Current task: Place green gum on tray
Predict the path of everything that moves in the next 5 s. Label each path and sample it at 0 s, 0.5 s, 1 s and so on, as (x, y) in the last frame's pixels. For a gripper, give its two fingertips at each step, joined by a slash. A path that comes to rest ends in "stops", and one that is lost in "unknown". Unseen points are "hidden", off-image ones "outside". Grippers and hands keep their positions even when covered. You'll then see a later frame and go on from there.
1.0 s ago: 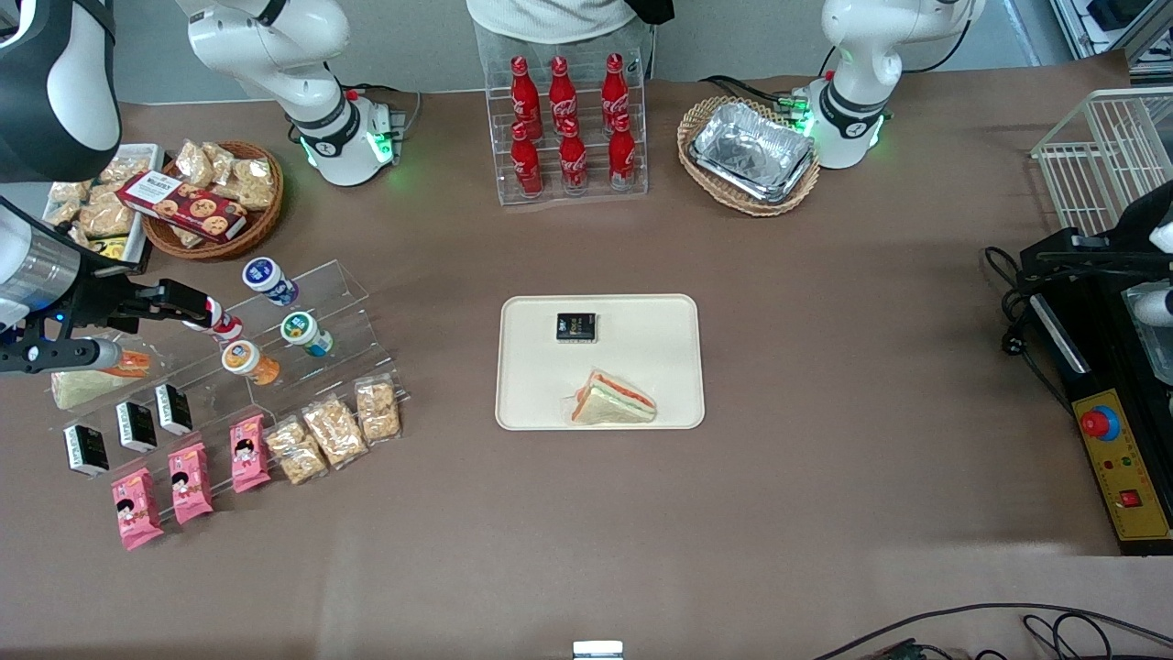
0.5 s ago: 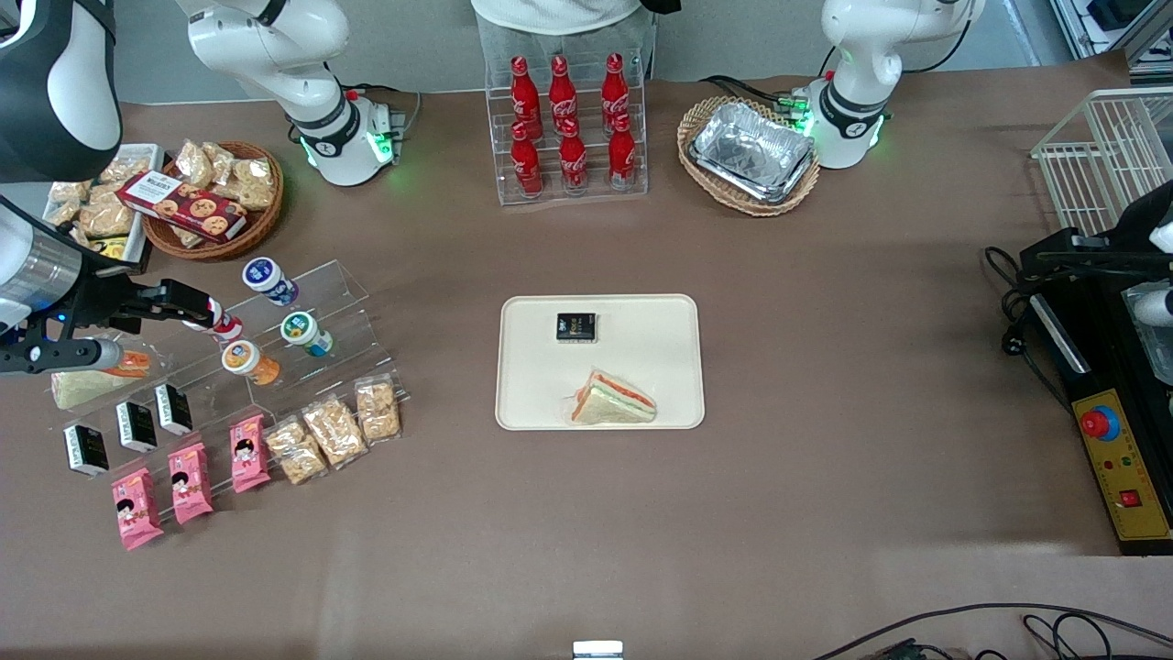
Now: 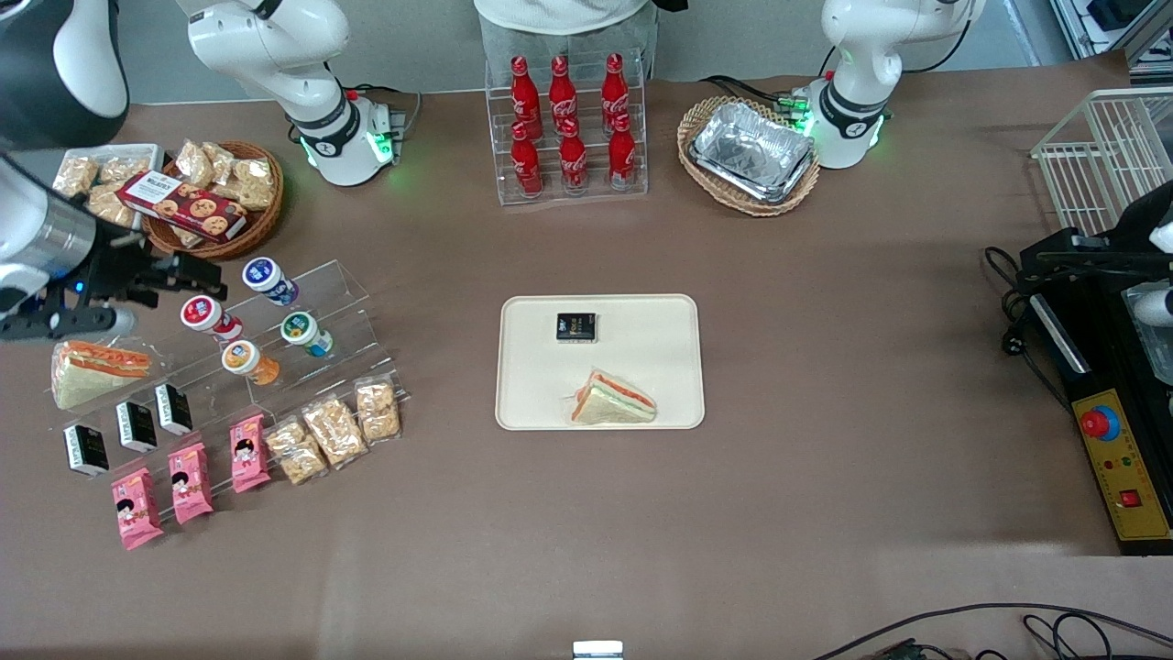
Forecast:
green gum bottle: (306, 334) (306, 334) (306, 334) (306, 334) (306, 334) (306, 334) (307, 335) (311, 337) (310, 340) (266, 319) (279, 288)
gripper: (161, 302)/(224, 295) (190, 272)/(250, 265) (225, 301)/(281, 295) (255, 321)/(307, 316) (262, 328)/(313, 323) (276, 336)/(326, 333) (284, 335)/(332, 332) (296, 335)/(327, 333) (293, 338)/(323, 335) (243, 317)/(277, 311) (241, 275)/(279, 271)

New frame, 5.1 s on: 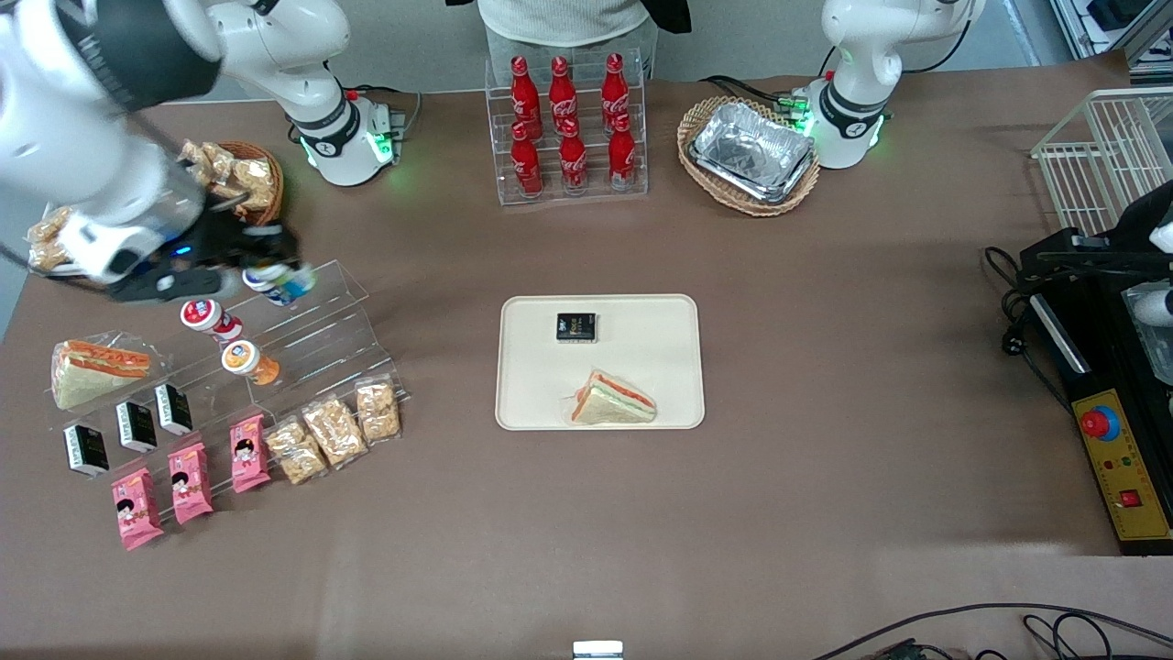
green gum bottle: (282, 282) (439, 247) hidden hidden hidden hidden hidden (526, 312) stops
gripper: (266, 265)/(304, 261) (419, 226)/(456, 227) (501, 274)/(533, 275) (520, 297)/(550, 298) (523, 311)/(551, 310) (513, 311)/(558, 311) (513, 313)/(558, 313) (484, 314)/(534, 317) (388, 296)/(448, 298) (196, 321)/(263, 314) (125, 305)/(194, 300)

